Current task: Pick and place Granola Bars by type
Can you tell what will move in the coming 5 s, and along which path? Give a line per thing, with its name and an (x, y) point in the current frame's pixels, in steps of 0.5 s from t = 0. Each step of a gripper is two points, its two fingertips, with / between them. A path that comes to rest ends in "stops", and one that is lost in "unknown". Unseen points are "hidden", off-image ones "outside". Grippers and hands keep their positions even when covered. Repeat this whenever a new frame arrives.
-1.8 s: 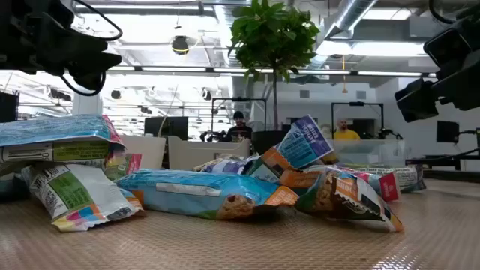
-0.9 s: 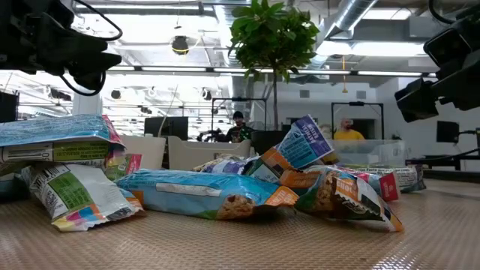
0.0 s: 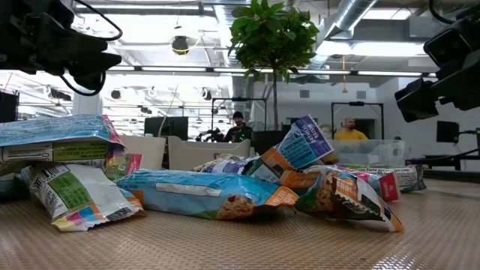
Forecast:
green and pink granola bar: (101, 171) (101, 171) (101, 171) (101, 171) (101, 171) (119, 165) (172, 119) (213, 73) (215, 112) hidden hidden
robot's left gripper: (120, 60)/(107, 49) (130, 93)/(119, 89) (117, 116)/(92, 115) (74, 167)/(41, 168) (64, 180)/(32, 185) (60, 182)/(50, 184) (177, 127)/(176, 127) (205, 83)/(207, 84) (203, 124)/(204, 125) (198, 132)/(199, 135) (198, 128)/(203, 135)

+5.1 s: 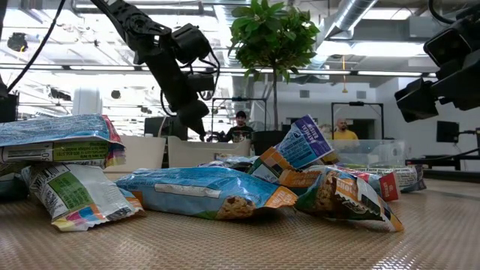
blue and pink granola bar: (54, 140) (54, 140) (54, 140) (54, 140) (54, 140) (43, 191) (43, 194) (42, 194) (144, 37) (205, 79) (210, 116)
robot's left gripper: (197, 126)/(202, 134) (212, 99)/(212, 99) (169, 97)/(145, 89) (64, 119)/outside outside outside outside outside (194, 17)/(194, 16) (219, 80)/(219, 80) (203, 116)/(203, 116)

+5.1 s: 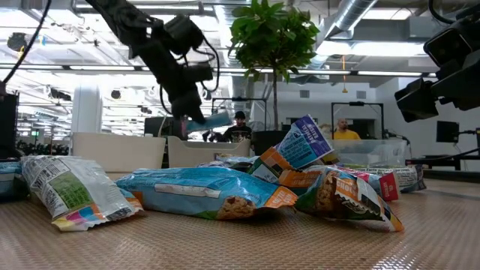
blue and orange granola bar: (11, 181) (11, 181) (11, 181) (11, 181) (11, 181) (11, 181) (11, 181) (11, 181) (13, 179) (14, 172) (52, 155)
robot's left gripper: (204, 122)/(204, 122) (201, 125)/(203, 130) (219, 102)/(218, 107) (224, 85)/(227, 90) (216, 102)/(215, 107) (128, 107)/(112, 95) (22, 123)/(3, 108) outside outside outside (46, 143)/(43, 142)

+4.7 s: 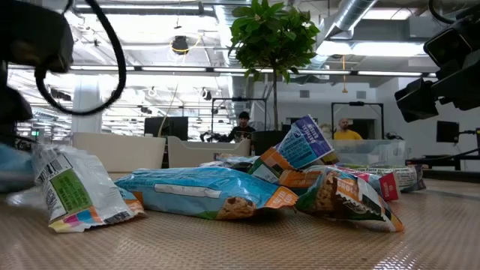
blue and orange granola bar: (15, 169) (77, 145) (138, 122) (153, 115) (136, 120) (123, 124) hidden hidden hidden hidden hidden
robot's left gripper: outside (103, 120)/(102, 119) (161, 114)/(162, 115) (148, 102)/(149, 103) (120, 109)/(122, 110) (120, 128)/(122, 130) (141, 118)/(147, 123) (171, 93)/(165, 91) (96, 103)/(55, 97) (97, 132)/(36, 141) (95, 168)/(29, 183)

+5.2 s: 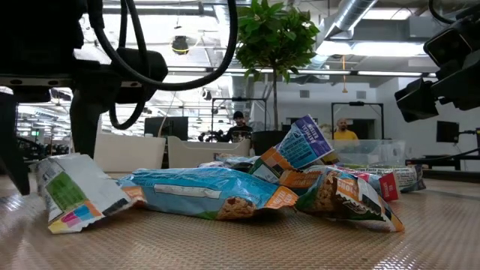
white and green granola bar: (82, 193) (89, 194) (184, 113) (180, 93) (136, 107) (123, 117) (120, 122) hidden hidden hidden hidden
robot's left gripper: (83, 177)/(28, 189) (76, 192)/(69, 194) (193, 102)/(192, 103) (178, 91)/(178, 91) (129, 106)/(130, 107) (112, 118)/(112, 119) (117, 117)/(122, 121) (154, 106)/(159, 109) (168, 85)/(158, 83) (152, 97)/(110, 89) (169, 162)/(120, 171)

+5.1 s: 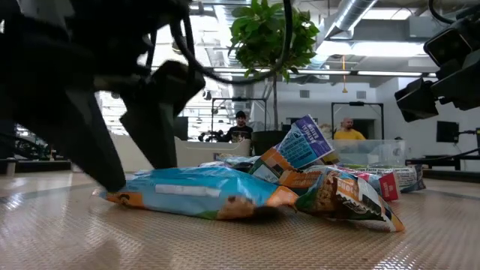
blue chocolate chip granola bar: (199, 193) (200, 187) (204, 170) (220, 64) (197, 91) (148, 97) (119, 111) hidden hidden hidden hidden
robot's left gripper: (172, 173)/(124, 184) (178, 201)/(151, 213) (181, 183)/(173, 186) (210, 74)/(208, 73) (191, 97)/(192, 98) (144, 96)/(145, 97) (107, 115)/(109, 116) (109, 118)/(115, 122) (143, 113)/(149, 117) (171, 99)/(164, 101) (178, 118)/(157, 128)

